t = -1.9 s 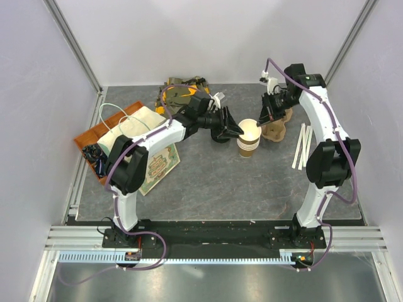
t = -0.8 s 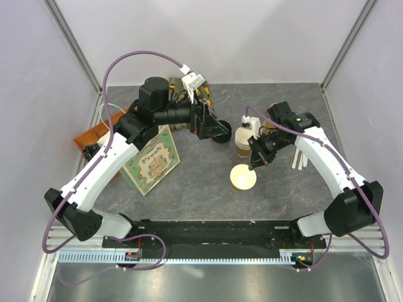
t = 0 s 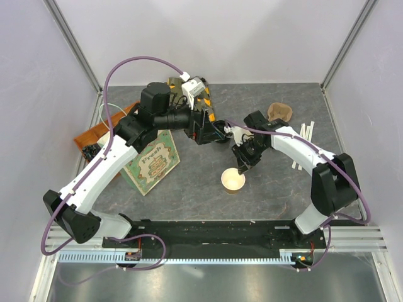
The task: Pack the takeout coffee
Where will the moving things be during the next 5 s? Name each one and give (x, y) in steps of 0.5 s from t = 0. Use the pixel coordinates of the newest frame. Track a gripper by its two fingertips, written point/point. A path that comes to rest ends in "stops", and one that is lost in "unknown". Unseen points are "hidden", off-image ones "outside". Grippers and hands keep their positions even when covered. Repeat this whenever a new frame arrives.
stack of paper cups: (246, 141) (246, 141) (246, 141) (246, 141) (248, 128) (249, 119) (250, 115) (249, 115) (248, 117) (249, 119) (246, 121)
robot's left gripper: (212, 124)/(223, 136) (212, 124)/(223, 136) (211, 122)/(223, 133) (210, 120)/(223, 132) (209, 121)/(222, 131) (206, 121)/(219, 131) (210, 129)/(220, 138) (211, 135)/(220, 143) stops
robot's right gripper: (239, 173)/(241, 171) (241, 158)/(251, 151) (249, 159)/(263, 159) (243, 153)/(256, 155) (244, 134)/(255, 136) (245, 133)/(255, 135) (243, 92)/(260, 87) (247, 106)/(258, 99) (246, 113)/(254, 107) (252, 115)/(256, 115) (250, 117)/(253, 117)

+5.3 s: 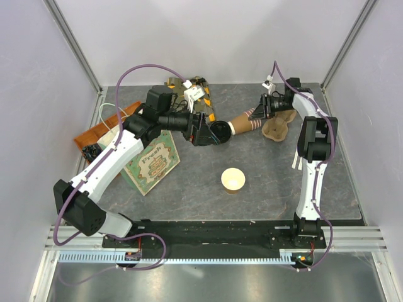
stack of paper cups: (245, 122) (249, 110) (254, 104) (257, 106) stops
robot's left gripper: (210, 133)/(219, 142) (209, 133)/(218, 141) (208, 134)/(216, 142) (205, 133)/(214, 141) (205, 134)/(214, 142) (203, 126)/(213, 136) (181, 86)/(199, 101) (176, 88)/(193, 106) (192, 104)/(204, 122) stops
robot's right gripper: (249, 119)/(251, 119) (255, 107)/(255, 107) (250, 110)/(250, 110) (256, 114)/(256, 114) (255, 117)/(257, 107) (254, 102)/(259, 84) (239, 101)/(251, 86) (223, 116)/(229, 110) (226, 122)/(231, 116) (224, 127)/(229, 122) (225, 125)/(229, 121)

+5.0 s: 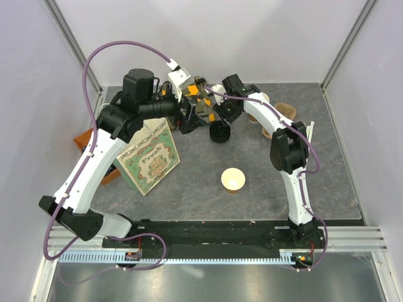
black plastic cup lid: (220, 131) (219, 129) (219, 128) (220, 122) (223, 118) (229, 150) (231, 165) (232, 170) (234, 171) (234, 165) (234, 170)
robot's left gripper: (194, 105)/(206, 122) (194, 105)/(206, 122) (196, 106)/(207, 123) (199, 108)/(210, 124) (206, 119)/(211, 144) (224, 155)/(216, 174) (232, 163)/(223, 178) (233, 170)/(230, 175) (233, 173)/(231, 176) (236, 161)/(236, 164) (234, 164)/(234, 165)
robot's right gripper: (225, 125)/(229, 121) (226, 125)/(228, 123) (225, 123)/(225, 123) (226, 118)/(226, 118) (229, 109)/(229, 109) (233, 150)/(233, 150) (234, 163)/(234, 163) (233, 166)/(233, 166) (232, 164)/(236, 159) (262, 127)/(271, 122) (262, 154)/(269, 152)

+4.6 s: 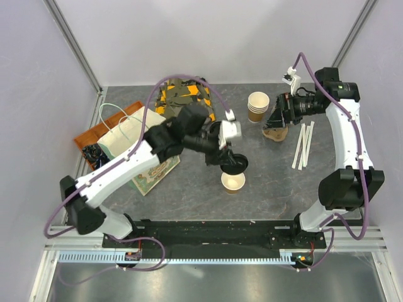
black plastic cup lid: (234, 164) (234, 170) (235, 171) (236, 174) (236, 174) (236, 174) (241, 173) (240, 173) (235, 175) stops
robot's left gripper: (235, 159)/(235, 162) (233, 163)/(234, 164) (235, 163)/(236, 164) (234, 165)/(235, 165) (234, 165)/(235, 165) (233, 164)/(236, 165) (226, 154)/(232, 155) (216, 128)/(224, 134) (208, 129)/(216, 145) (206, 134)/(214, 149) (206, 134)/(214, 150)
robot's right gripper: (263, 127)/(273, 123) (262, 156)/(268, 154) (246, 162)/(250, 156) (240, 163)/(242, 159) (240, 163)/(240, 162) (240, 162)/(240, 162) (246, 164)/(246, 164) (251, 162)/(251, 162) (239, 167)/(239, 167) stops

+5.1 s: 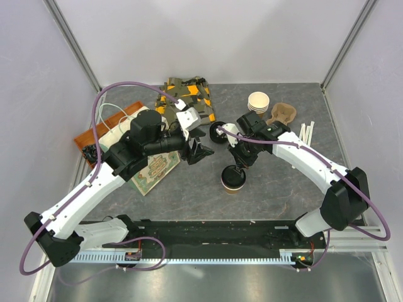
robot's left gripper: (206, 134)/(214, 150) (207, 135)/(215, 151) (208, 135)/(216, 151) (209, 137)/(217, 153) (227, 171)/(228, 176) (233, 179)/(233, 179) (234, 180)/(234, 180) (233, 180)/(233, 180) (232, 180)/(232, 180) (238, 185)/(238, 185) (236, 185)/(236, 185)
robot's right gripper: (238, 168)/(238, 168) (237, 169)/(237, 169) (236, 170)/(238, 168) (234, 170)/(240, 163) (243, 156)/(245, 155) (237, 171)/(238, 171) (237, 178)/(238, 178) stops

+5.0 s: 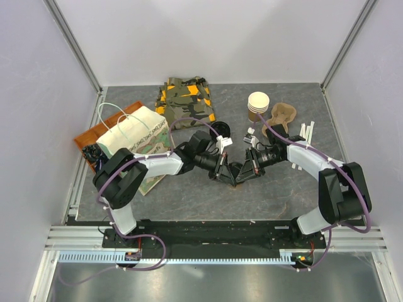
black plastic cup lid: (236, 172) (237, 165) stops
robot's left gripper: (236, 185)/(236, 185) (236, 183)/(236, 183) (244, 170)/(244, 170) (243, 169)/(243, 169) (241, 171)/(241, 171) (241, 171)/(241, 171) (240, 171)/(240, 171) (240, 168)/(240, 168) (239, 159)/(239, 159) (235, 163)/(235, 163) (237, 162)/(237, 162)
robot's right gripper: (237, 180)/(237, 180) (236, 178)/(236, 178) (241, 154)/(242, 154) (241, 153)/(241, 153) (241, 156)/(241, 156) (239, 155)/(239, 155) (239, 162)/(239, 162) stops

